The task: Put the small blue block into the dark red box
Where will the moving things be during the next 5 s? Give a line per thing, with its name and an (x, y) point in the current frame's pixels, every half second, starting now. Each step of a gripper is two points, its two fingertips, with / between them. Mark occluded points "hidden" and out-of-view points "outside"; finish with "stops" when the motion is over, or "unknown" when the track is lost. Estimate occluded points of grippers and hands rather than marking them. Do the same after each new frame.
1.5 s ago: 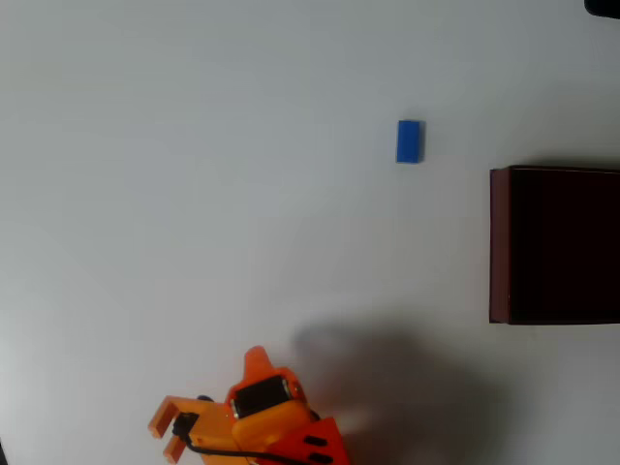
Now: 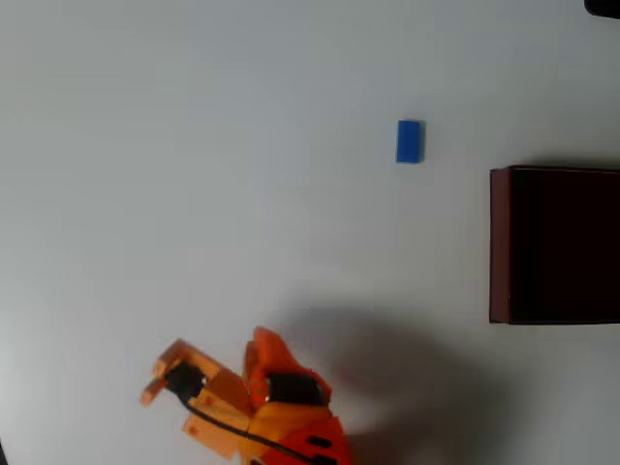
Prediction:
small blue block: (409, 141) (409, 141) (409, 141) (409, 141) (409, 141) hidden hidden hidden hidden hidden (529, 207)
orange robot gripper: (259, 328)/(250, 343) (305, 289)/(284, 300) (352, 250)/(318, 257) (395, 211)/(350, 214) (417, 176)/(368, 178) (419, 164)/(378, 165) (420, 153)/(388, 153) (424, 142)/(399, 142) (440, 133)/(415, 134) (455, 125)/(431, 127) (547, 203)/(517, 209)

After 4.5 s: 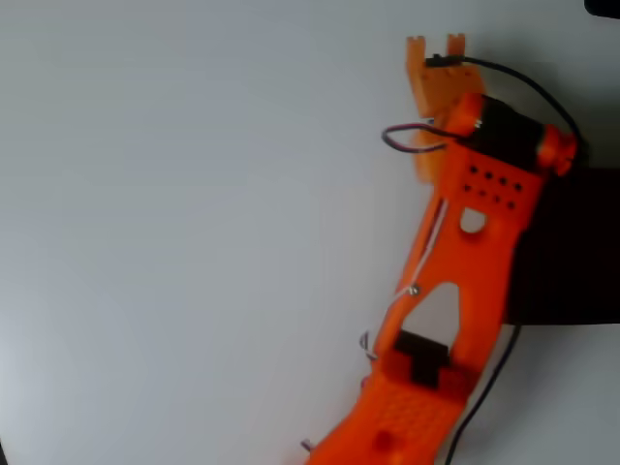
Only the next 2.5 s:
small blue block: hidden (529, 207) (545, 255) hidden (540, 263) (540, 263)
orange robot gripper: (455, 125)/(431, 127) (547, 203)/(517, 209) (543, 249)/(506, 265) (471, 249)/(433, 282) (311, 319)/(315, 389) (251, 348)/(254, 355)

